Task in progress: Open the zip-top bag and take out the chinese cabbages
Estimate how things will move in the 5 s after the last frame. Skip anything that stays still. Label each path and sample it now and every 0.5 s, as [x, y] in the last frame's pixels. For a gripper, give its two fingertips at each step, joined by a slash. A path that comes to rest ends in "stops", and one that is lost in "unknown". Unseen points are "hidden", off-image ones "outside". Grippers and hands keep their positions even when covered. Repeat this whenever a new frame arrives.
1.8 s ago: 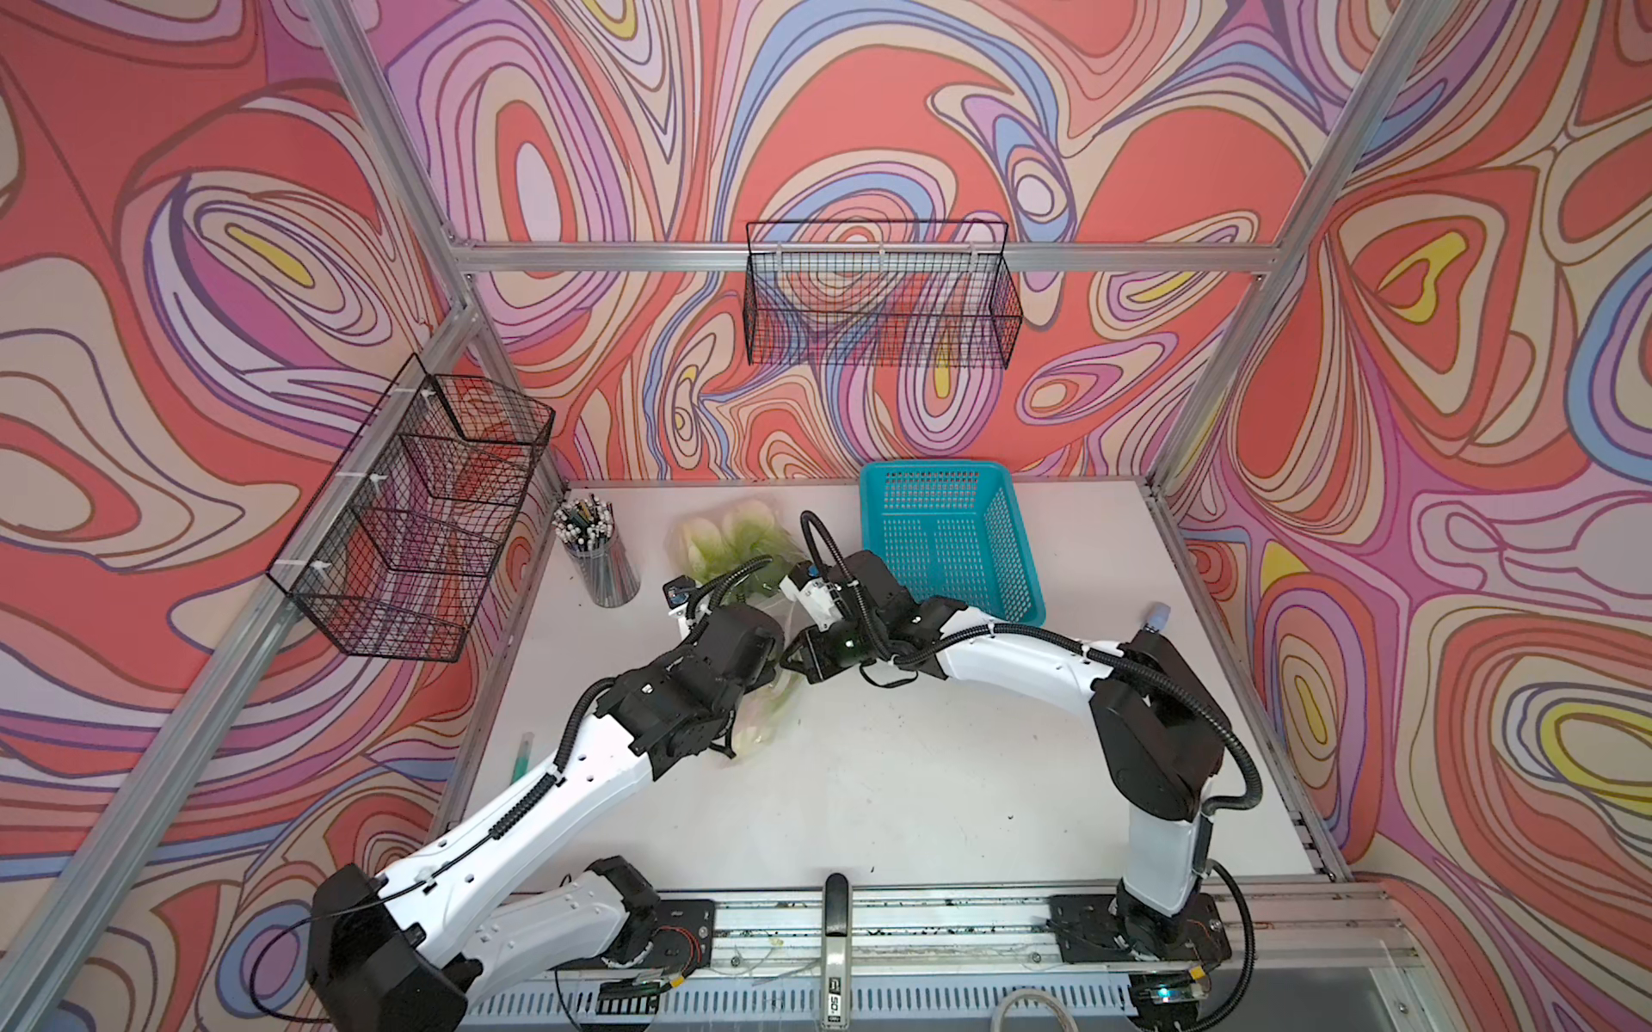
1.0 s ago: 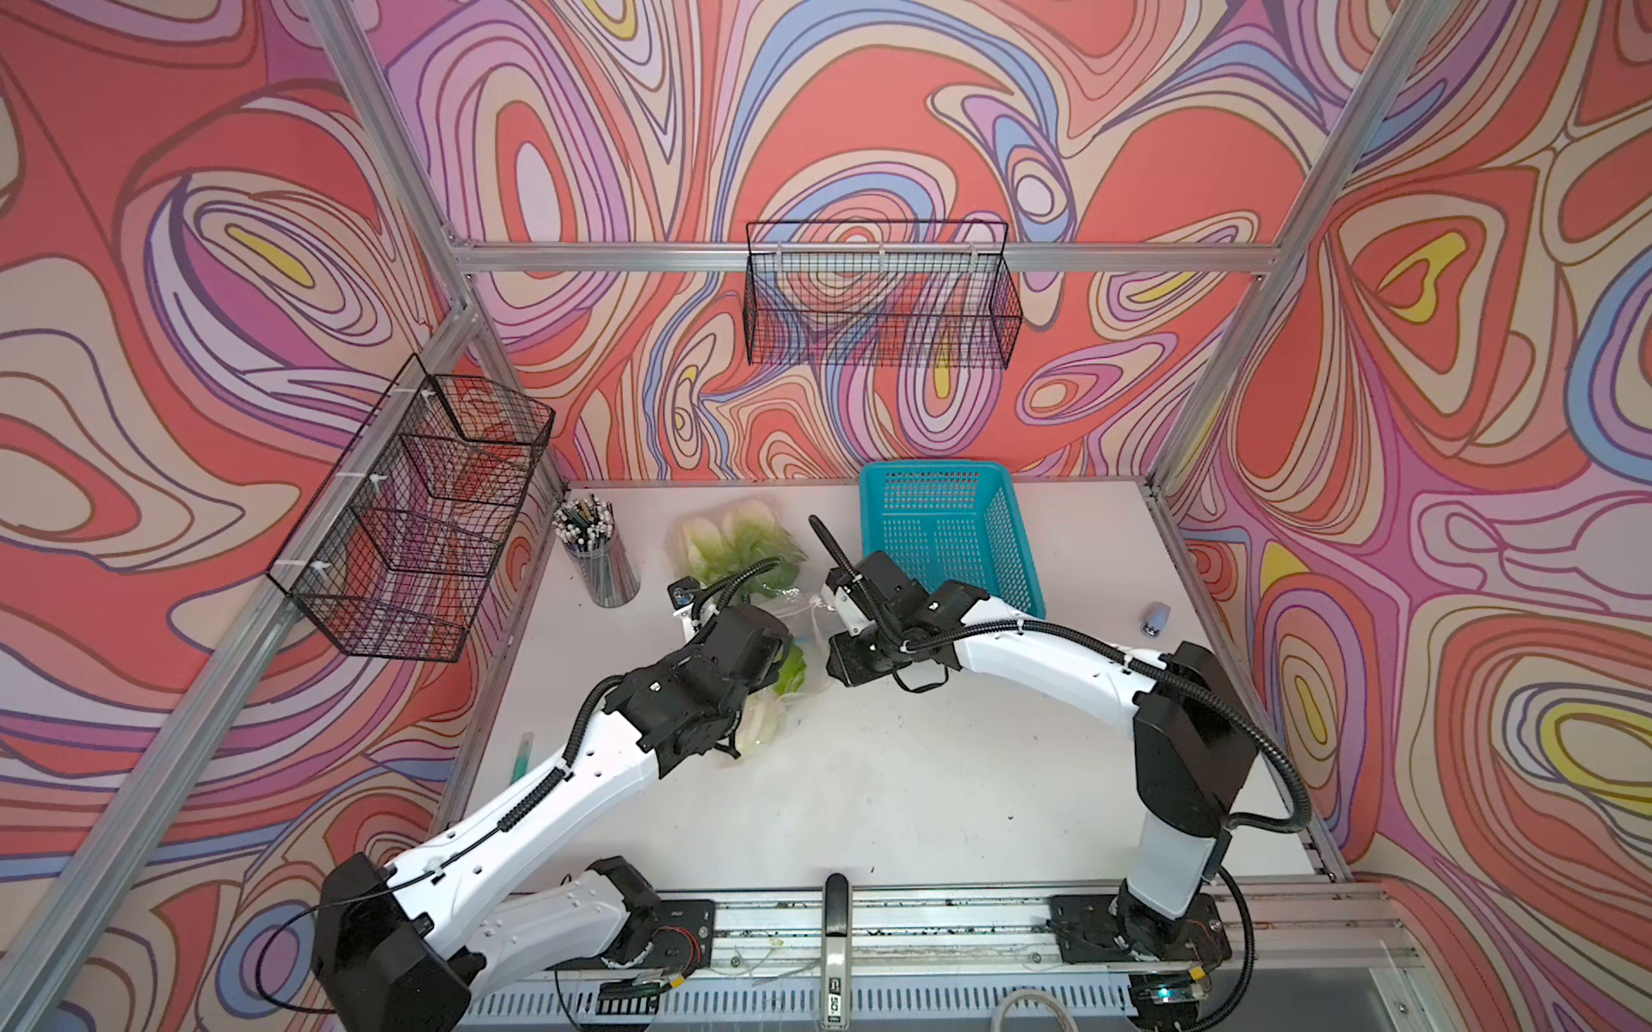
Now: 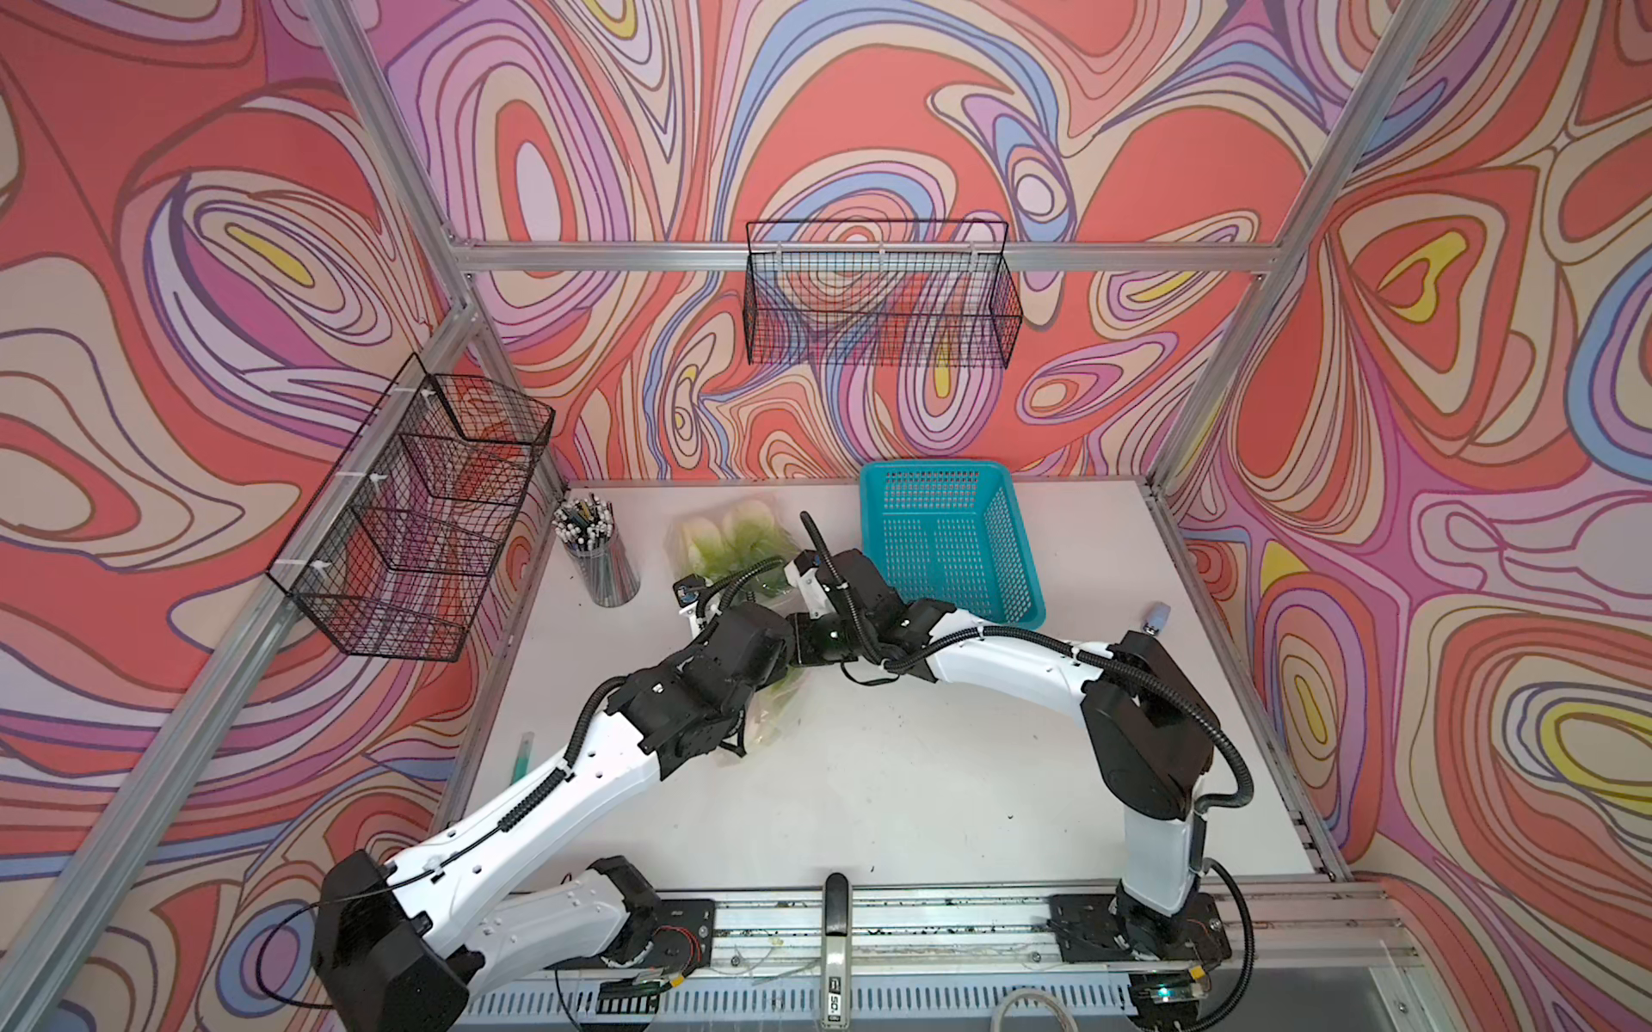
clear dotted zip-top bag with pink seal: [764, 679] [769, 684] [771, 692] [770, 699] [772, 697] [781, 678] [789, 660] stops
large chinese cabbage: [767, 691] [769, 694] [771, 698] [766, 705] [762, 705] [766, 688] [771, 668] [770, 659] stops
left gripper: [782, 650]/[787, 655] [790, 648]/[796, 653] [801, 650]/[806, 655] [790, 653]/[796, 658] [764, 644]/[769, 651] [716, 613]/[719, 623] [725, 598]/[708, 630] [726, 596]/[707, 632] [719, 596]/[704, 631] [711, 600]/[700, 630] [701, 610]/[693, 633]
right gripper: [782, 637]/[785, 655] [785, 653]/[790, 671] [789, 653]/[794, 671] [787, 654]/[792, 672] [782, 650]/[787, 669] [780, 639]/[785, 661] [780, 622]/[789, 643] [777, 615]/[788, 633] [780, 614]/[787, 629] [784, 614]/[789, 627] [800, 613]/[804, 627]

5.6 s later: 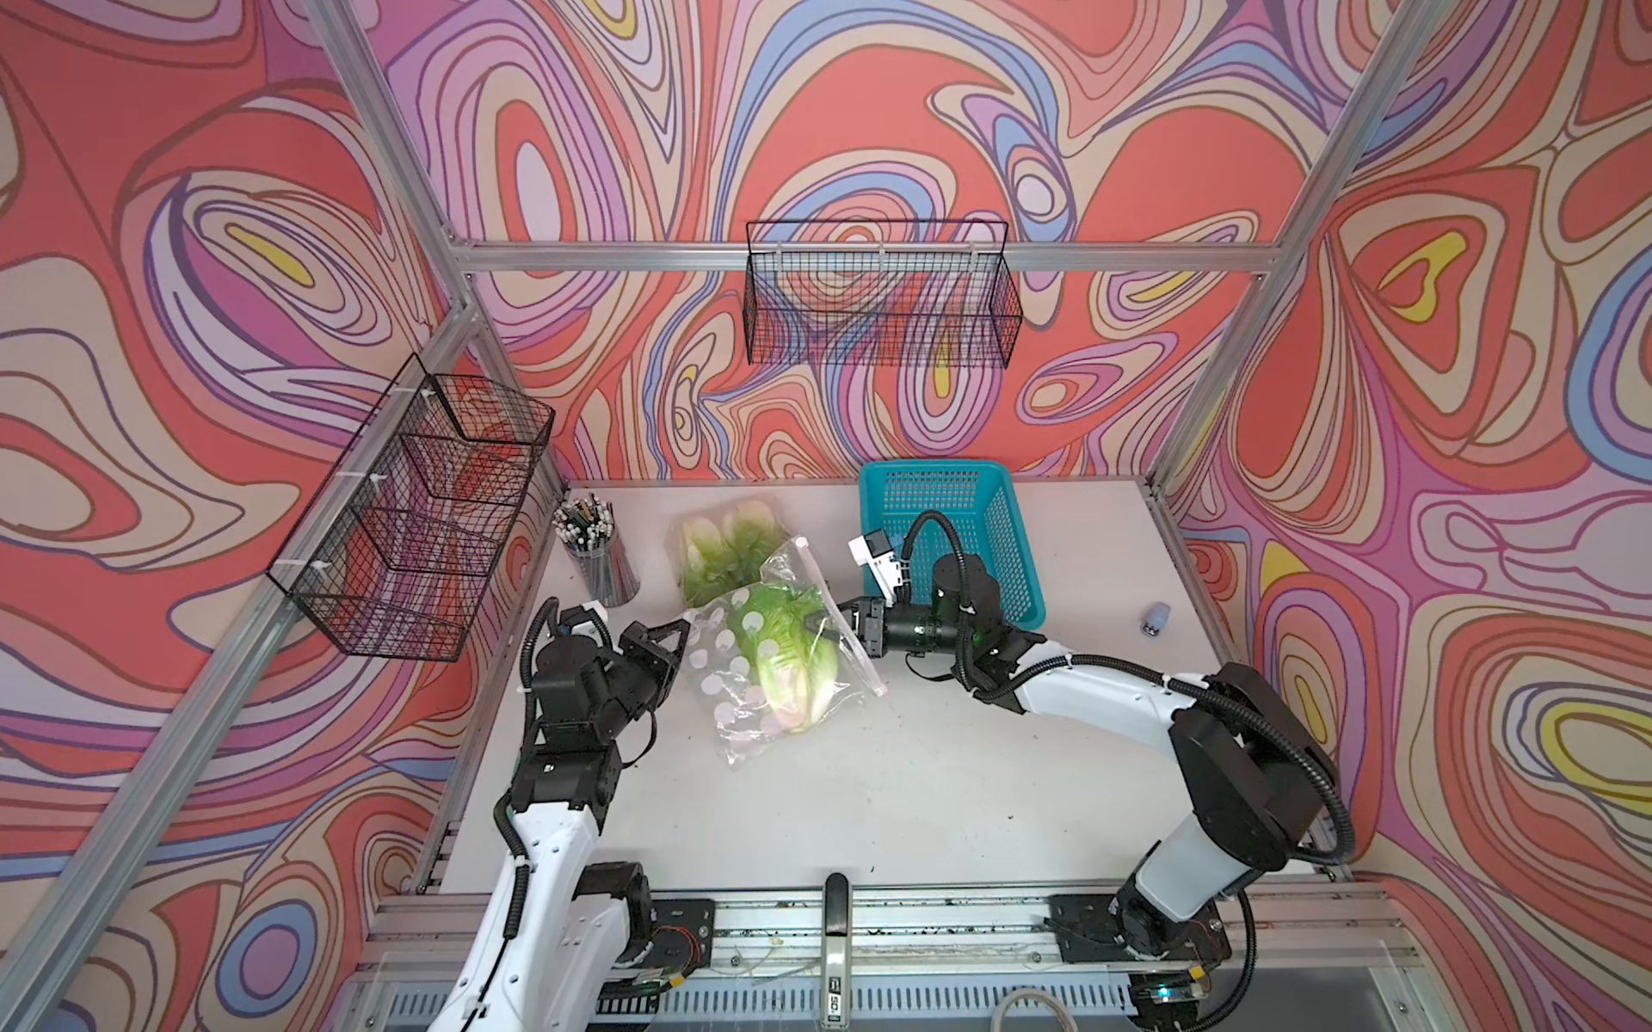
clear dotted zip-top bag with pink seal: [777, 653] [773, 662] [769, 671] [768, 674] [764, 687] [705, 711] [707, 702] [707, 702] [707, 699] [711, 708] [713, 725]
large chinese cabbage: [790, 655] [808, 647] [828, 636] [856, 601] [871, 543] [897, 520] [920, 531] [931, 527] stops
left gripper: [689, 622]/[684, 637] [679, 640]/[677, 651] [670, 656]/[670, 663] [668, 657]/[667, 665] [679, 646]/[677, 656] [684, 612]/[681, 622] [689, 599]/[686, 610] [694, 596]/[692, 606] [694, 594]/[692, 604] [700, 599]/[697, 609] [703, 613]/[699, 623]
right gripper: [821, 611]/[823, 627] [836, 610]/[840, 624] [853, 606]/[858, 619] [879, 581]/[884, 595] [894, 531]/[896, 546] [919, 505]/[916, 523] [938, 508]/[936, 526] [944, 508]/[944, 526] [942, 499]/[947, 529] [919, 482]/[924, 516] [873, 541]/[879, 574]

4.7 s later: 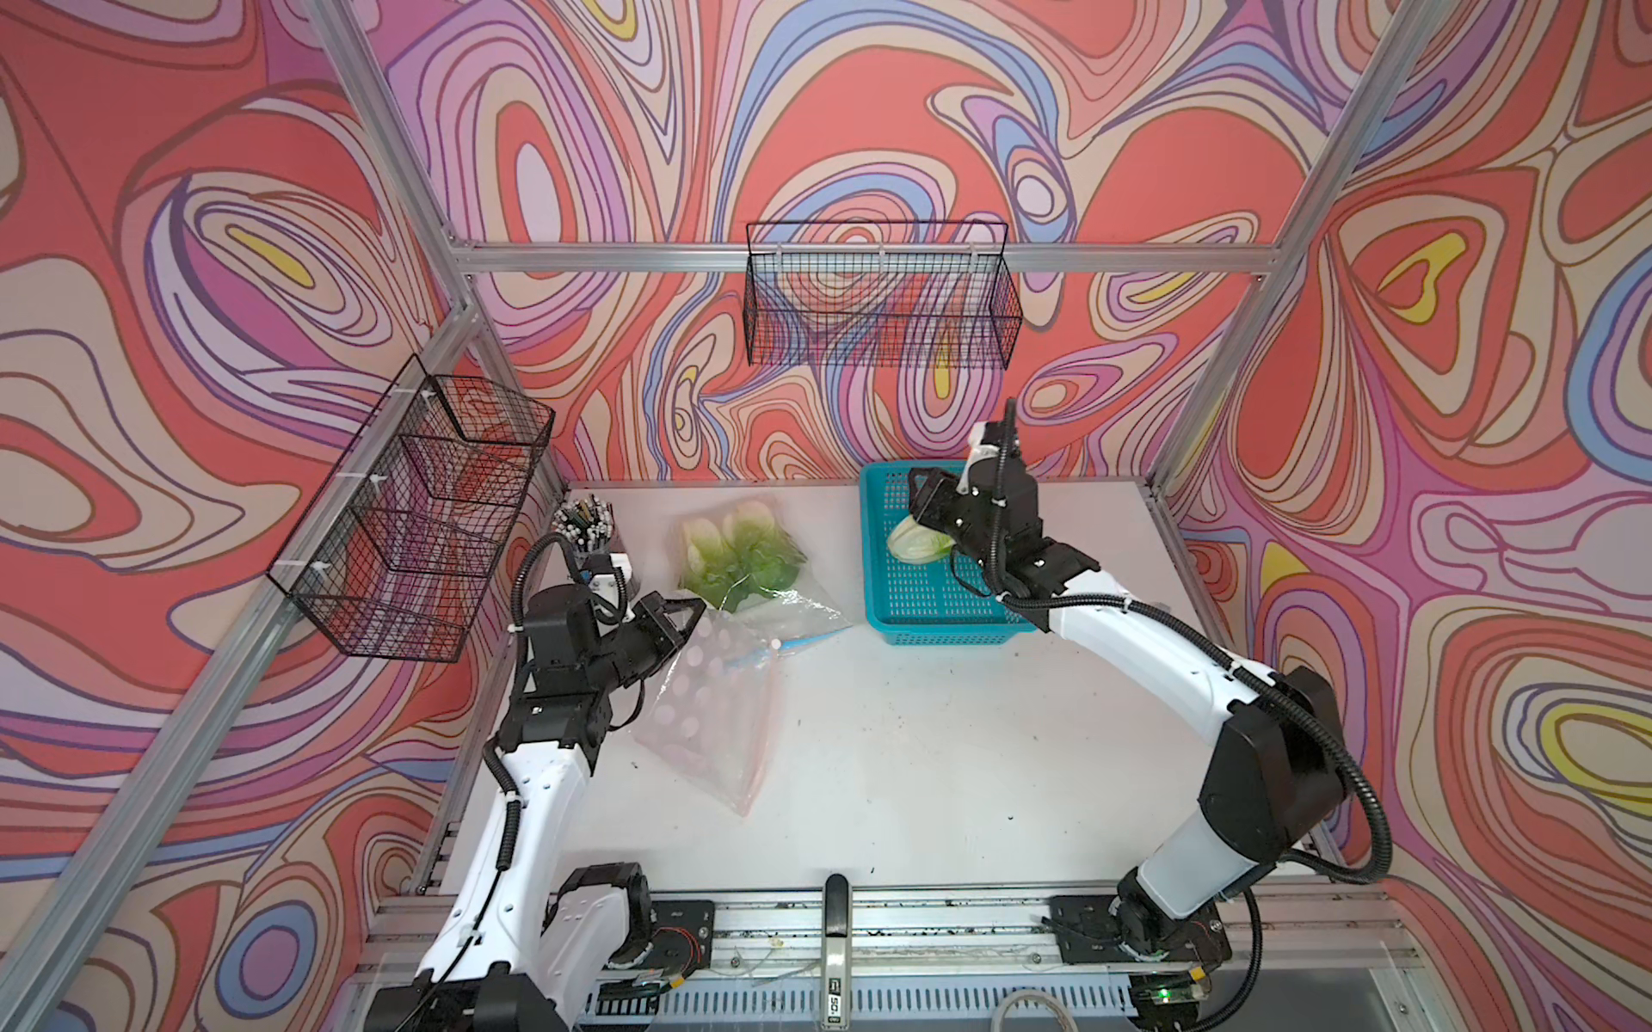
clear dotted zip-top bag with pink seal: [713, 712] [714, 733] [715, 748] [717, 753] [721, 757] [725, 759] [729, 759] [744, 740] [755, 721] stops
blue-seal zip-top bag of small cabbages: [749, 573] [749, 573] [749, 573] [749, 573] [745, 573] [741, 573] [729, 561] [744, 548] [760, 541] [754, 554] [749, 578]
left gripper: [702, 601]/[699, 611] [704, 620]/[699, 631] [703, 634]/[698, 643] [699, 641]/[697, 648] [701, 644]/[699, 652] [702, 647]/[699, 655] [702, 649]/[699, 657] [699, 649]/[697, 658] [695, 630]/[693, 643] [677, 583]/[677, 603] [652, 566]/[655, 590]
right gripper: [909, 475]/[914, 511] [849, 584]/[856, 616] [809, 644]/[816, 672] [803, 631]/[810, 656] [797, 620]/[803, 633] [799, 619]/[804, 627] [781, 574]/[785, 583] [778, 515]/[781, 526] [781, 484]/[784, 495] [780, 515]/[783, 525] [783, 555]/[785, 562]

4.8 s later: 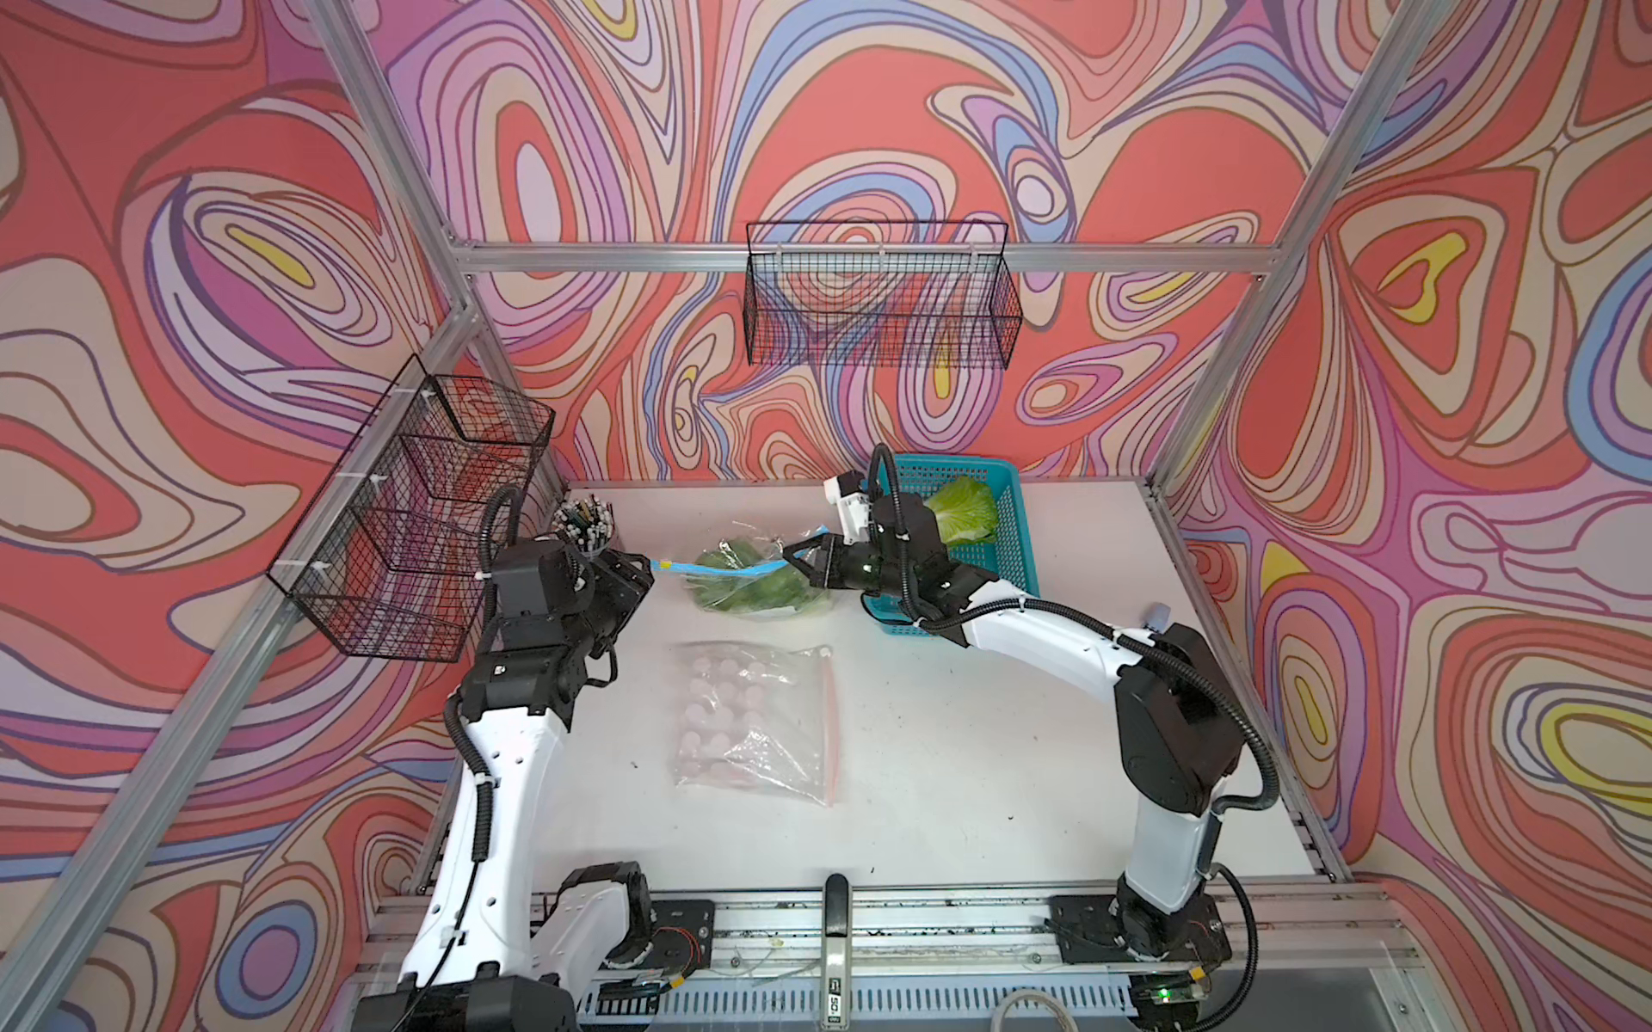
left gripper: [648, 557]/[653, 580] [661, 584]/[659, 608] [668, 608]/[662, 626] [669, 617]/[665, 629] [666, 610]/[663, 618] [664, 595]/[661, 606] [666, 588]/[664, 598] [670, 581]/[668, 594] [680, 576]/[675, 589] stops
right gripper: [782, 550]/[785, 557] [784, 565]/[787, 573] [786, 572]/[789, 580] [787, 573]/[790, 580] [788, 566]/[793, 577] [799, 548]/[807, 564] [775, 570]/[788, 586] [745, 575]/[758, 590] [703, 593]/[711, 606] [693, 593]/[698, 606] [688, 589]/[691, 602]

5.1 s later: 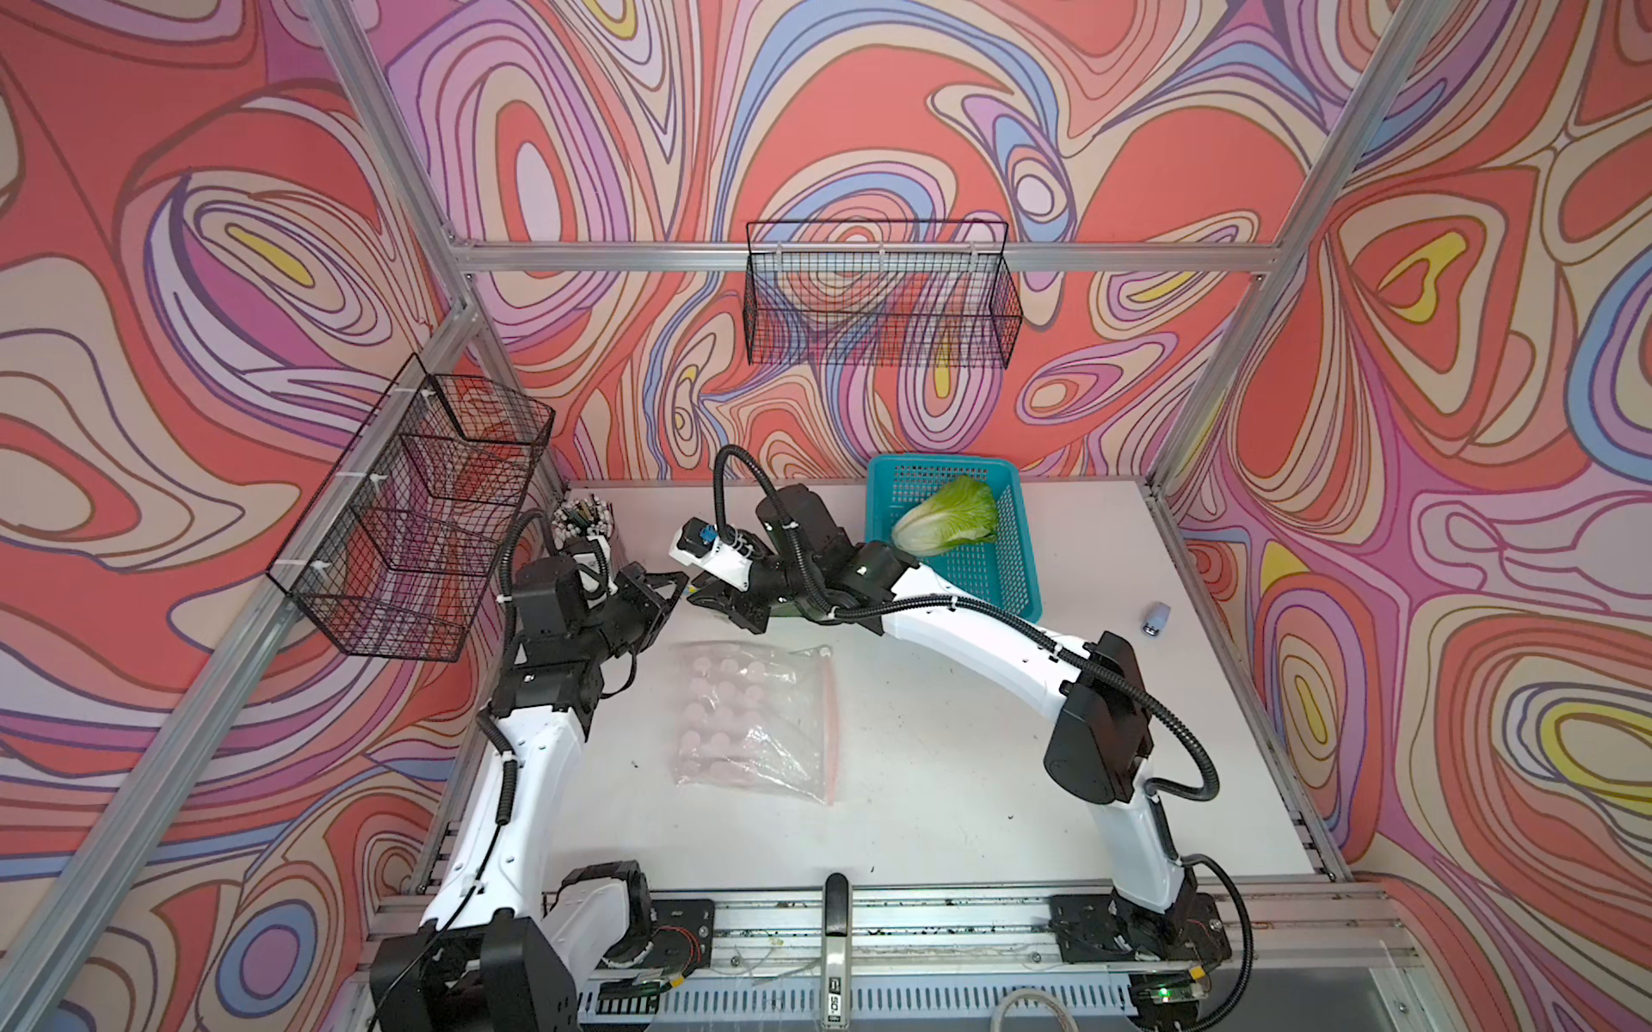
left gripper: [687, 575]/[681, 586] [687, 575]/[682, 586] [689, 575]/[684, 586] [687, 575]/[684, 586] [680, 582]/[677, 595] [677, 583]/[674, 596] [669, 585]/[666, 598] [664, 584]/[661, 595] [656, 582]/[653, 593] stops
right gripper: [687, 588]/[689, 601] [686, 588]/[690, 598] [689, 588]/[692, 596] [689, 588]/[692, 596] [689, 595]/[692, 603] [701, 598]/[704, 606] [729, 594]/[731, 601] [759, 587]/[762, 595] [783, 581]/[785, 588] [803, 576]/[806, 584] [821, 573]/[824, 581]

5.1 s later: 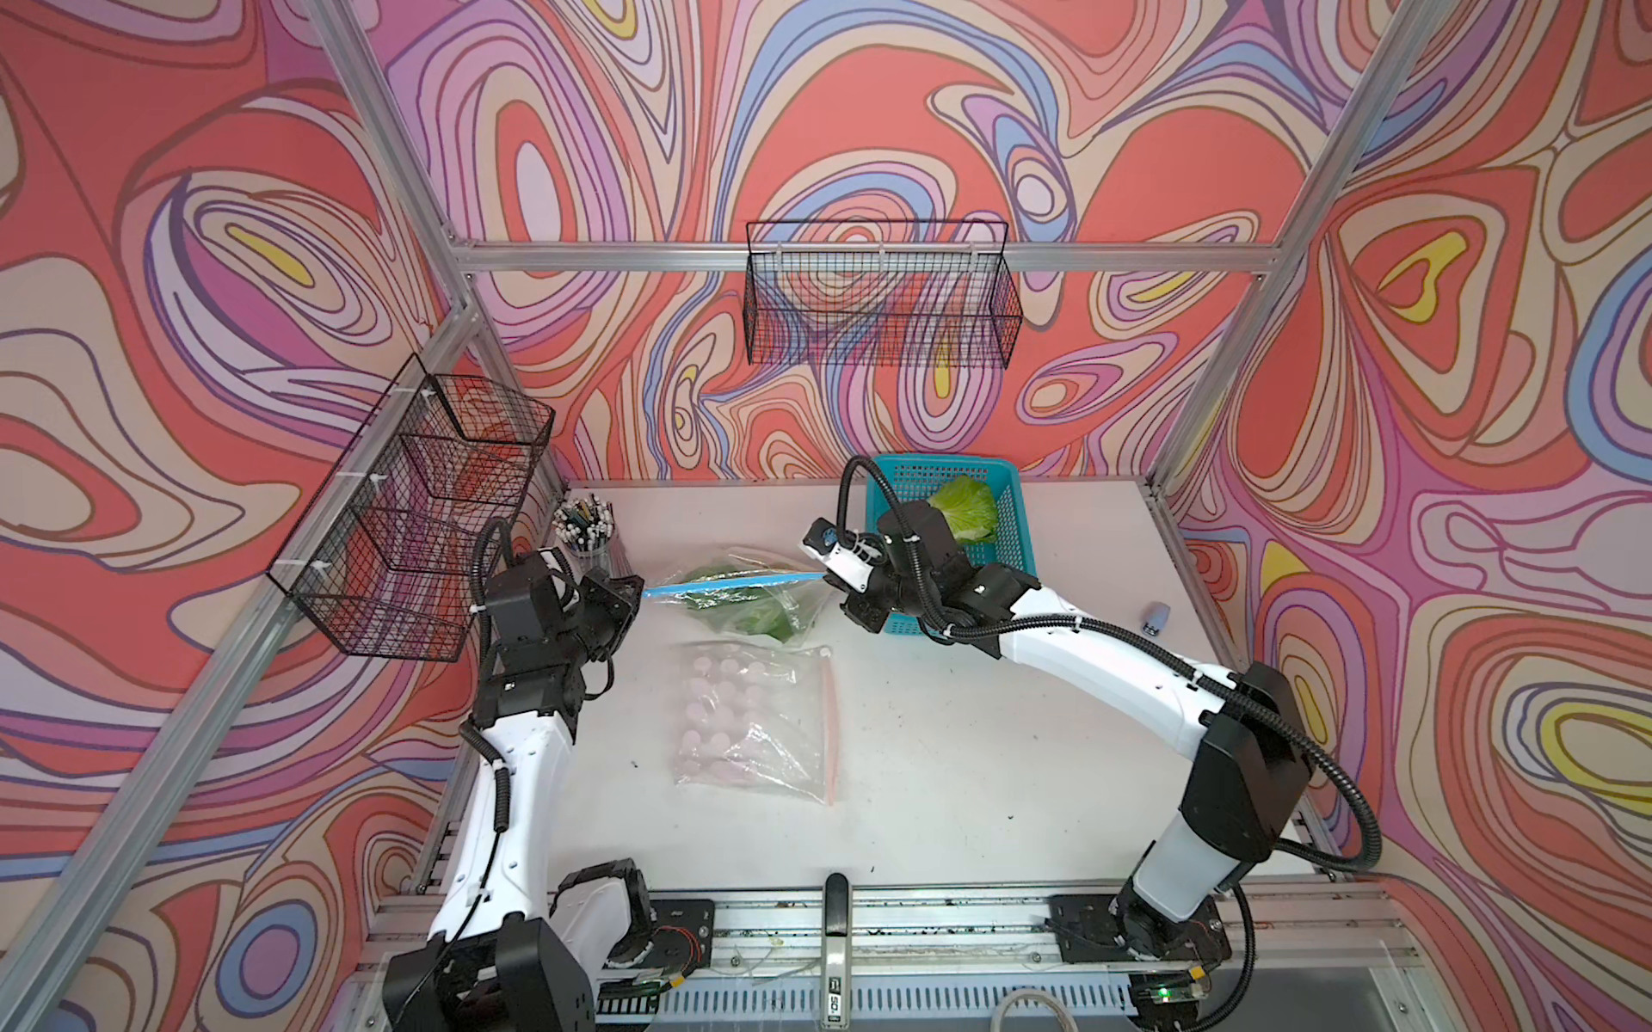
clear dotted zip-top bag with pink seal: [754, 717] [754, 717] [754, 717] [756, 717] [759, 720] [759, 720] [759, 720] [759, 720] [764, 722] [775, 731] [786, 741]
blue-seal zip-top bag of small cabbages: [743, 596] [745, 596] [746, 596] [743, 604] [743, 604] [749, 611] [750, 613] [751, 612] [747, 609] [727, 624] [708, 638]
left gripper: [643, 580]/[640, 593] [653, 577]/[650, 599] [664, 573]/[659, 605] [653, 519]/[653, 562] [736, 555]/[733, 578] [738, 599]/[725, 627] [740, 599]/[725, 626] [740, 595]/[726, 619] [735, 586]/[727, 599] [718, 601]/[710, 613] [700, 615]/[693, 626]
right gripper: [823, 573]/[826, 580] [814, 563]/[817, 571] [805, 554]/[807, 562] [800, 550]/[803, 557] [798, 547]/[800, 555] [795, 550]/[798, 557] [795, 550]/[798, 557] [797, 548]/[803, 560] [805, 540]/[826, 569] [819, 530]/[840, 563] [833, 521]/[854, 557]

